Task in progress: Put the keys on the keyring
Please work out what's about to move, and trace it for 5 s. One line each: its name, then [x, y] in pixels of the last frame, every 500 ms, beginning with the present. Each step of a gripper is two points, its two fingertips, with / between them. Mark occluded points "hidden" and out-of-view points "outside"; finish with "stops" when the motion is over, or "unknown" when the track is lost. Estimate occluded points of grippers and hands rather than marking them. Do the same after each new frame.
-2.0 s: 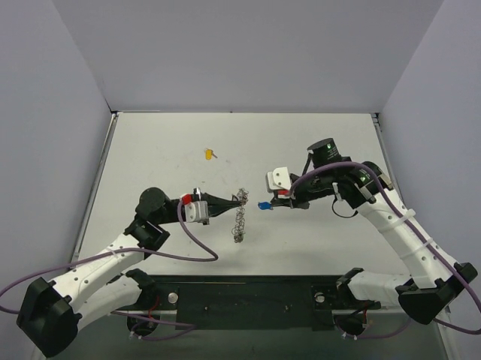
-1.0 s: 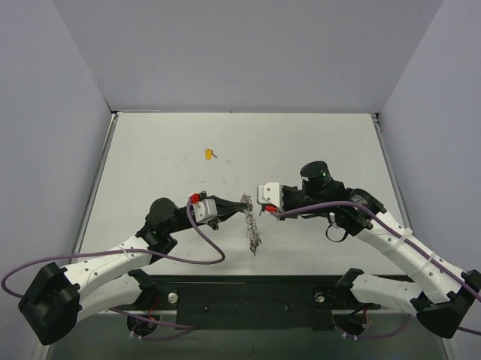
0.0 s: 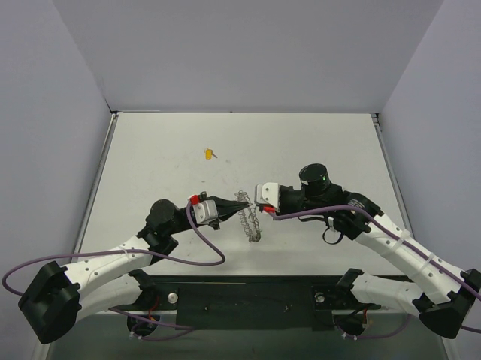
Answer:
large metal keyring with small loops: [249, 216] [250, 220] [249, 218] [248, 215] [250, 219] [249, 217] [250, 223] [249, 226] [249, 220] stops
robot's right gripper: [257, 204]/[257, 202] [256, 205]/[256, 203] [255, 204]/[255, 202] [255, 204]/[255, 202] [254, 204]/[254, 202] [253, 206]/[253, 204] [251, 212]/[251, 210] [255, 211]/[255, 209] stops

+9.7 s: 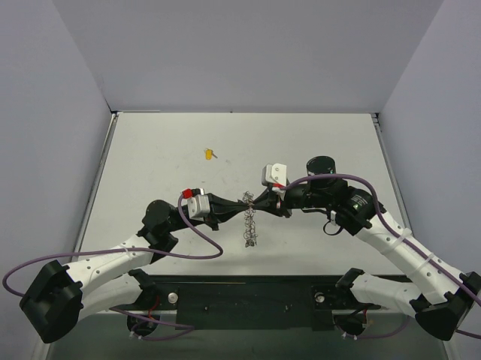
large metal keyring with small loops: [250, 219] [250, 220] [248, 219] [249, 218] [248, 219] [249, 218] [269, 225] [287, 232] [294, 237] stops
blue-tagged key: [252, 210] [251, 210] [251, 210] [251, 210] [250, 210] [251, 211] [271, 218] [295, 224] [300, 225] stops
robot's left gripper: [249, 206]/[249, 206] [249, 206]/[249, 206] [248, 205]/[248, 205] [248, 205]/[248, 205] [248, 204]/[248, 204] [248, 204]/[248, 204] [249, 195]/[253, 214] [270, 209]/[274, 228] [284, 210]/[291, 220] [288, 209]/[293, 219] [284, 214]/[290, 224]
robot's right gripper: [252, 206]/[253, 202] [251, 207]/[251, 202] [250, 209]/[251, 201] [250, 206]/[251, 202] [250, 207]/[251, 203] [250, 206]/[250, 204] [269, 213]/[269, 211] [296, 220]/[296, 217] [302, 217]/[302, 214] [304, 223]/[304, 221] [302, 223]/[301, 221]

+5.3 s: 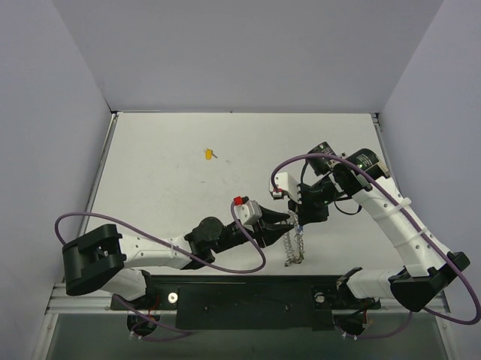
large metal keyring with small loops: [294, 238] [293, 236] [291, 234] [291, 236] [286, 232] [284, 228] [283, 223] [281, 220] [279, 220] [280, 222] [282, 225]
blue-tagged key: [300, 228] [298, 228] [298, 229] [297, 228] [293, 223] [290, 216] [288, 212] [286, 212] [284, 211] [285, 213] [286, 218]
robot's left gripper: [289, 216]/[293, 224] [292, 218]/[295, 223] [294, 219]/[295, 223] [294, 222]/[294, 222] [289, 217]/[289, 217] [284, 209]/[284, 209] [282, 207]/[282, 207] [281, 206]/[281, 206] [279, 206]/[279, 206] [279, 207]/[279, 207] [282, 209]/[282, 209]
robot's right gripper: [300, 223]/[300, 221] [298, 224]/[298, 221] [298, 224]/[298, 222] [297, 223]/[297, 221] [297, 220]/[298, 209] [296, 218]/[295, 206] [293, 208]/[293, 197] [287, 210]/[287, 202] [287, 205]/[288, 200] [287, 211]/[287, 209] [287, 215]/[287, 213]

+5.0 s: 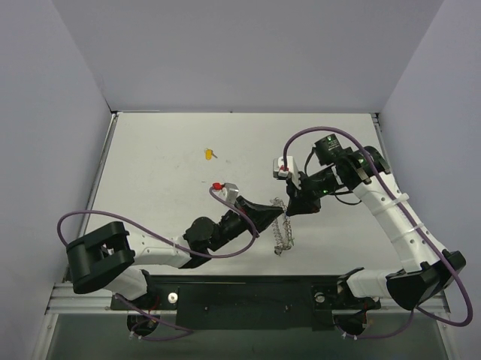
large metal keyring with small loops: [282, 225] [280, 227] [286, 240] [281, 232] [278, 231] [279, 232] [280, 231] [283, 232] [288, 230] [286, 228] [284, 227]
blue-tagged key: [286, 218] [289, 221] [287, 232] [286, 226] [285, 225] [284, 223] [282, 225] [283, 227] [291, 222] stops
robot's left gripper: [282, 208]/[282, 208] [285, 215]/[285, 215] [286, 224]/[286, 224] [282, 220]/[282, 220] [281, 218]/[281, 218] [280, 217]/[280, 217] [280, 217]/[280, 217] [266, 209]/[273, 225] [276, 207]/[283, 221] [284, 208]/[288, 217] [289, 213]/[290, 216]
robot's right gripper: [287, 215]/[287, 212] [294, 213]/[294, 200] [291, 216]/[288, 207] [289, 216]/[286, 208] [286, 219]/[283, 211] [285, 220]/[282, 215] [283, 221]/[281, 218] [288, 224]/[287, 221] [293, 219]/[292, 217] stops

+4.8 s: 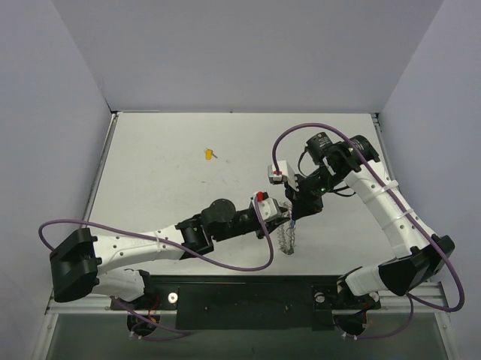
large metal keyring with small loops: [286, 228] [281, 226] [275, 223] [271, 222] [275, 221] [277, 225] [273, 221] [271, 220] [271, 220] [277, 228] [277, 229]
blue-tagged key: [292, 223] [287, 220] [282, 217] [277, 214] [277, 213] [277, 212] [274, 213] [273, 214] [276, 213] [280, 221] [280, 222]
robot's left gripper: [287, 211]/[290, 218] [290, 215]/[291, 217] [282, 217]/[282, 217] [273, 209]/[273, 209] [274, 208]/[274, 208] [275, 207]/[275, 207] [273, 204]/[273, 204] [273, 203]/[273, 203] [274, 204]/[274, 204] [277, 213]/[277, 213] [278, 215]/[278, 215]
robot's right gripper: [293, 219]/[292, 217] [293, 219]/[293, 217] [296, 216]/[295, 207] [292, 222]/[288, 208] [283, 215]/[282, 203] [277, 207]/[278, 199] [278, 206]/[278, 203] [277, 210]/[277, 208] [286, 209]/[287, 200] [284, 214]/[283, 203] [280, 217]/[279, 209]

